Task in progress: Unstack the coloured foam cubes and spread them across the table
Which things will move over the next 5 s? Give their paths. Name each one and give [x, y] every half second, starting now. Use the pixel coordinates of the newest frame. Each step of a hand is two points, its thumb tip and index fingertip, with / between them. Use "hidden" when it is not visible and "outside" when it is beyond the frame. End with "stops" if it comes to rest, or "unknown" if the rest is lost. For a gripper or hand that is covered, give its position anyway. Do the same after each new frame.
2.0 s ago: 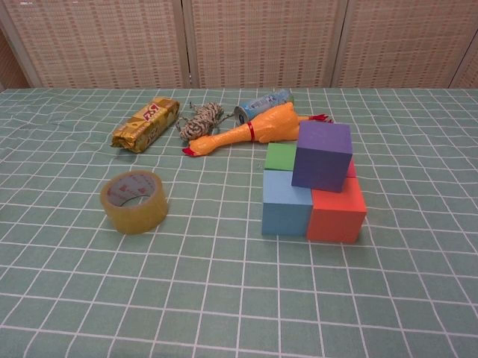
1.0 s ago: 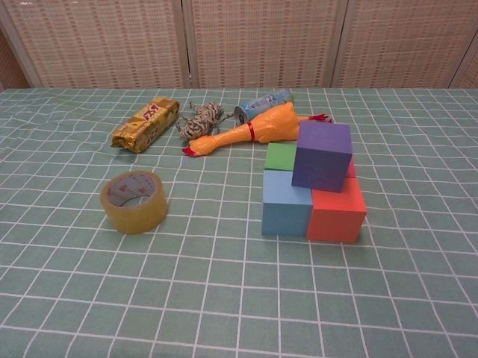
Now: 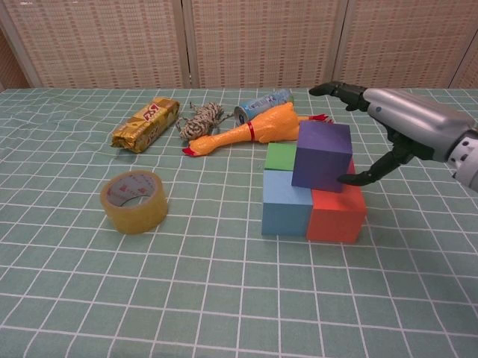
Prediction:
purple foam cube: [322, 156] [323, 157] [361, 136] [477, 165] [472, 171] stops
orange-red foam cube: [336, 208] [336, 208] [336, 208] [336, 208] [336, 208] [336, 208] [336, 208] [336, 208] [337, 209] [351, 210] [416, 202]
crimson foam cube: [332, 175] [332, 175] [332, 175] [332, 175] [332, 175] [332, 175] [325, 175] [317, 174] [310, 174] [305, 175] [309, 172]
light blue foam cube: [287, 203] [287, 203] [285, 202] [285, 202] [285, 202] [285, 202] [283, 203] [278, 204] [274, 204] stops
green foam cube: [287, 171] [287, 171] [288, 172] [288, 172] [288, 172] [288, 172] [281, 171] [273, 170] [266, 169] [262, 168] [262, 168]
silver and black robot hand: [338, 179]/[310, 92] [316, 177]/[296, 123] [350, 157]/[333, 106] outside [474, 186]/[441, 101] [432, 213]/[397, 136] [384, 219]/[351, 145] [368, 227]/[335, 154] [364, 233]/[331, 164] [370, 222]/[352, 181] [436, 214]/[434, 186]

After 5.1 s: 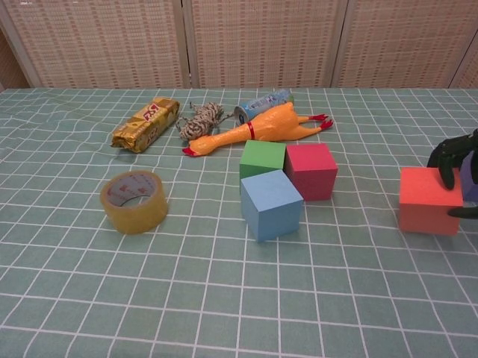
orange-red foam cube: [429, 201] [457, 215] [447, 245] stops
crimson foam cube: [310, 172] [310, 172] [310, 172] [310, 172] [310, 172] [310, 172] [323, 165] [368, 152] [381, 148] [362, 151] hidden
silver and black robot hand: [449, 213]/[450, 187] [477, 216]/[469, 175] [458, 198]/[417, 132] [367, 185]/[337, 125] [325, 179]/[300, 130] [311, 183]/[290, 137] [319, 175]/[302, 134] [362, 161]/[347, 123] [373, 164]/[346, 115] [352, 176]/[305, 109] [324, 208]/[258, 155]

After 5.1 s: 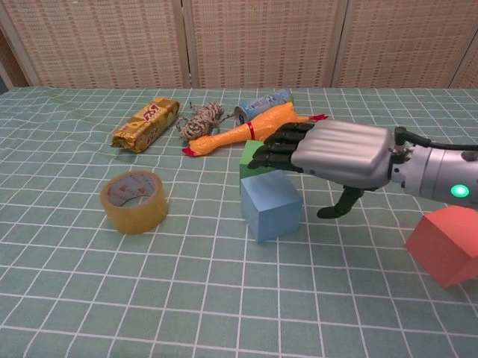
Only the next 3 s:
light blue foam cube: [271, 204] [270, 204] [269, 196] [300, 169] [390, 155] [473, 175] [472, 188]
silver and black robot hand: [318, 215]/[248, 166] [290, 230]/[224, 188] [286, 222]/[228, 182] [314, 199]/[263, 156] [398, 188]/[359, 135] [477, 200]/[458, 142] outside

